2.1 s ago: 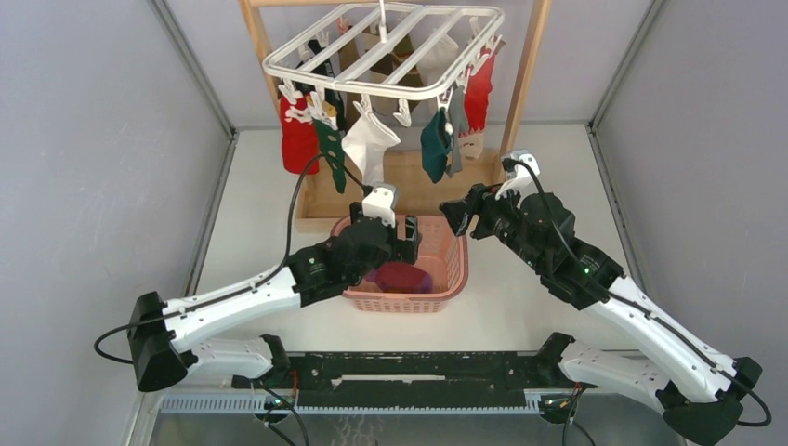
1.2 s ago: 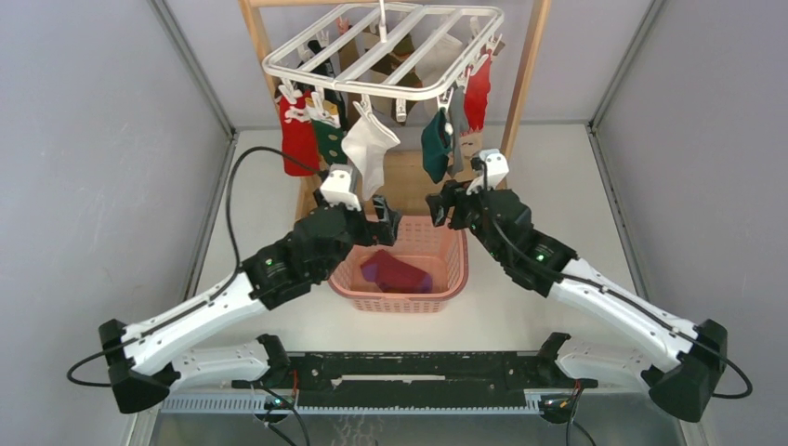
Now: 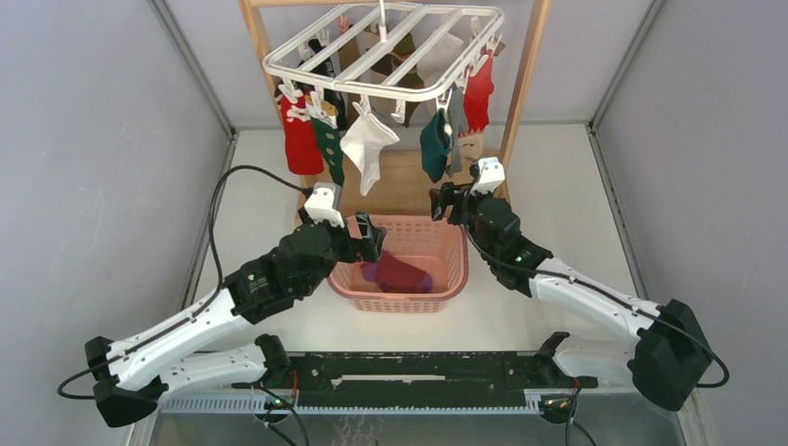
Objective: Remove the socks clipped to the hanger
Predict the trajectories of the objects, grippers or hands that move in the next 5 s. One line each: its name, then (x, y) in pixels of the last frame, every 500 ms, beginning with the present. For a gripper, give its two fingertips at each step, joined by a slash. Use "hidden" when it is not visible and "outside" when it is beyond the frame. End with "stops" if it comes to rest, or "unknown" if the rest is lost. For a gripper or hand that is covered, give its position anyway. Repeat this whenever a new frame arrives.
grey sock: (457, 128) (457, 129) (457, 129) (457, 128) (455, 130) (450, 141) (443, 147) (430, 154) (434, 158) (462, 157) (488, 148)
robot's left gripper: (347, 224)/(382, 228) (349, 225)/(384, 229) (349, 225)/(384, 229) (349, 225)/(385, 229) (347, 225)/(382, 229) (346, 227)/(380, 232) (360, 201)/(393, 209) (345, 197)/(378, 205) (324, 196)/(359, 201) (298, 198)/(336, 200) (306, 197)/(345, 199)
robot's right gripper: (432, 190)/(461, 186) (425, 191)/(452, 184) (463, 172)/(485, 169) (447, 165)/(470, 162) (449, 158)/(464, 157) (452, 159)/(452, 159) (437, 176)/(437, 176) (414, 194)/(414, 194) (403, 198)/(403, 198) (483, 186)/(483, 186) (517, 186)/(517, 186)

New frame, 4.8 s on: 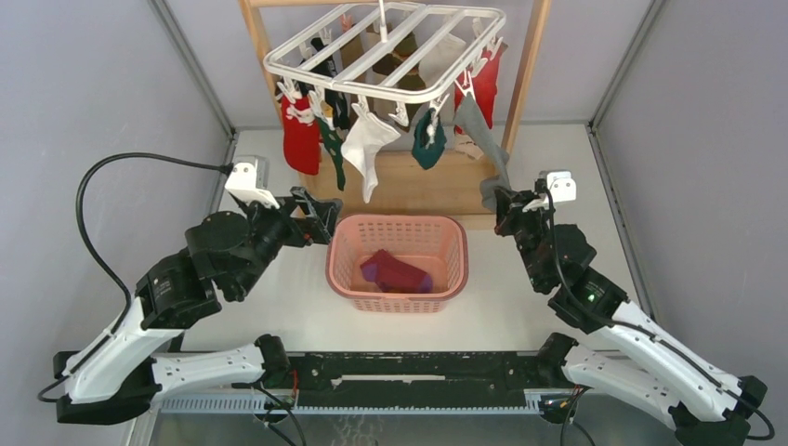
grey sock: (485, 148) (494, 148) (479, 150) (474, 156) (465, 161) (453, 165) (442, 170) (432, 175) stops
plain red sock: (488, 87) (488, 87) (489, 85) (494, 92) (495, 106) (488, 124) (482, 130) (476, 135) (490, 128) stops
white clip hanger: (384, 53) (384, 53) (384, 53) (401, 52) (405, 51) (393, 50) stops
robot's left gripper: (301, 197)/(340, 199) (344, 173)/(381, 179) (256, 145)/(297, 133) (285, 89)/(322, 79) (292, 86)/(327, 78) (274, 117)/(311, 111) (338, 139)/(373, 140) (378, 125)/(416, 129) (410, 130)/(448, 134) (411, 117)/(447, 120) (418, 113)/(447, 115)
robot's right gripper: (500, 187)/(500, 187) (511, 188)/(511, 188) (490, 193)/(490, 193) (484, 195)/(484, 195) (479, 196)/(479, 196) (458, 204)/(458, 204) (439, 214)/(439, 214) stops

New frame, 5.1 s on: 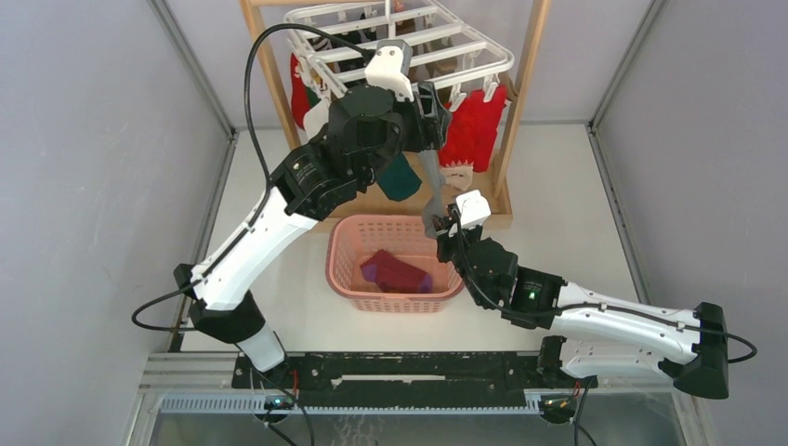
grey sock: (432, 176) (435, 175) (434, 176) (433, 176) (431, 176) (430, 176) (430, 191) (430, 234) (412, 252) (404, 272) (410, 275)
plain red sock: (488, 128) (485, 131) (482, 135) (482, 133) (484, 133) (482, 134) (482, 131) (484, 130) (474, 138) (473, 136) (480, 138)
robot's left gripper: (418, 111)/(447, 113) (423, 106)/(448, 107) (412, 117)/(444, 118) (400, 117)/(433, 118) (405, 113)/(434, 114) (407, 107)/(429, 107) (411, 102)/(420, 101) (413, 101)/(417, 101) (400, 119)/(405, 119) (379, 139)/(395, 140) (365, 151)/(390, 154)
robot's right gripper: (435, 217)/(435, 217) (435, 217)/(435, 217) (438, 215)/(438, 215) (440, 213)/(440, 213) (439, 214)/(439, 214) (439, 214)/(439, 214) (438, 214)/(438, 214) (434, 217)/(434, 217) (405, 231)/(405, 231) (389, 256)/(402, 246) (400, 248)/(419, 234)

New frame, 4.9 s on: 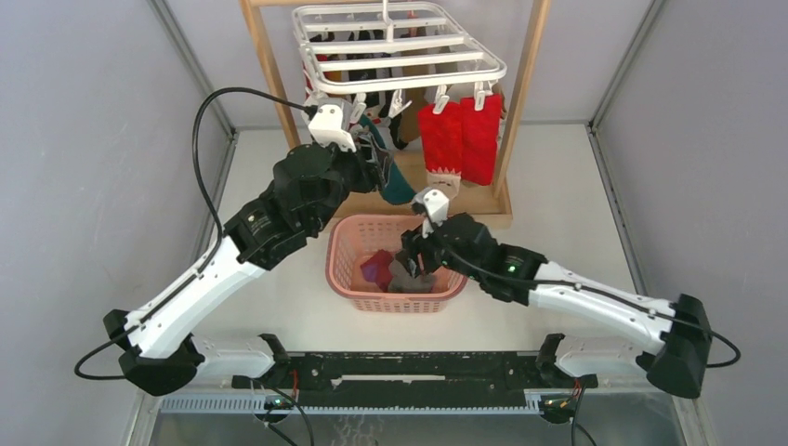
plain red sock: (480, 139) (480, 132) (485, 126) (491, 122) (494, 111) (496, 111) (495, 111) (498, 121) (487, 141) (458, 161) (435, 176)
robot's left gripper: (367, 151)/(391, 152) (344, 155)/(384, 160) (334, 169)/(373, 175) (331, 185)/(370, 192) (336, 189)/(374, 196) (335, 193)/(373, 202) (335, 194)/(373, 202) (331, 199)/(369, 208) (335, 204)/(373, 214) (347, 209)/(384, 221) (361, 218)/(395, 232)
robot's right gripper: (397, 253)/(415, 239) (448, 202)/(466, 196) (493, 163)/(510, 163) (480, 146)/(495, 145) (480, 135)/(498, 134) (476, 131)/(495, 128) (461, 136)/(465, 135) (480, 149)/(480, 149) (473, 167)/(473, 167) (439, 194)/(439, 194) (411, 211)/(411, 211)

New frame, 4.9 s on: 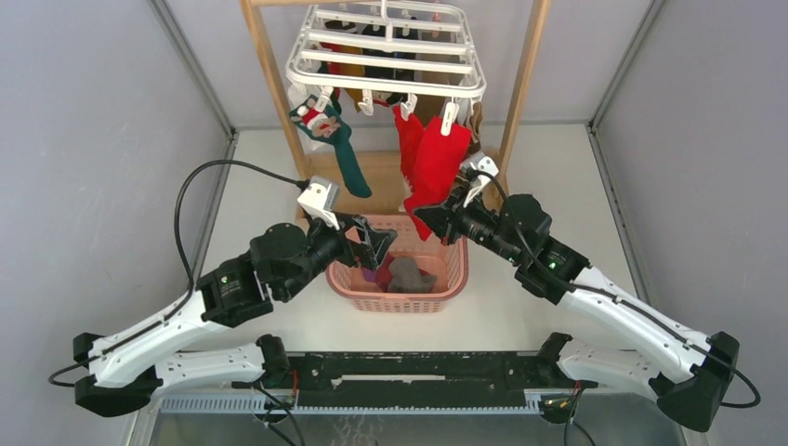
plain red sock: (436, 176) (425, 175) (420, 174) (417, 171) (419, 168) (424, 162) stops
robot's left gripper: (360, 217)/(394, 231) (382, 220)/(413, 237) (389, 221)/(419, 239) (398, 222)/(414, 229) (399, 219)/(405, 222) (391, 212)/(398, 214) stops
robot's right gripper: (414, 210)/(414, 210) (398, 215)/(398, 215) (391, 213)/(391, 213) (387, 216)/(387, 216) (392, 213)/(397, 210) (417, 203)/(429, 197) (446, 154)/(471, 142) (436, 125)/(467, 115) (439, 109)/(466, 102) (442, 101)/(462, 96) (446, 95)/(460, 91)

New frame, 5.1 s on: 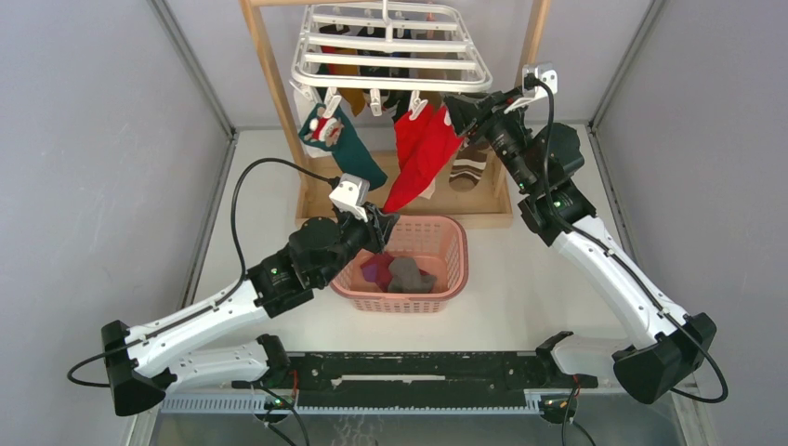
plain red sock: (424, 160) (422, 239) stops
robot's left gripper: (390, 210)/(396, 213) (387, 211)/(393, 214) (378, 213)/(385, 215) (380, 215)/(408, 226) (401, 221)/(430, 234) (416, 222)/(443, 233) (414, 227)/(433, 234) (418, 229)/(420, 230) (403, 217)/(418, 222) (407, 225)/(441, 236) (414, 223)/(441, 229)
robot's right gripper: (447, 94)/(458, 91) (451, 93)/(453, 92) (441, 100)/(461, 95) (441, 136)/(465, 129) (447, 171)/(470, 165) (459, 188)/(482, 184) (466, 194)/(488, 191) (467, 198)/(489, 195) (466, 199)/(488, 196) (468, 200)/(490, 196) (472, 203)/(494, 200)

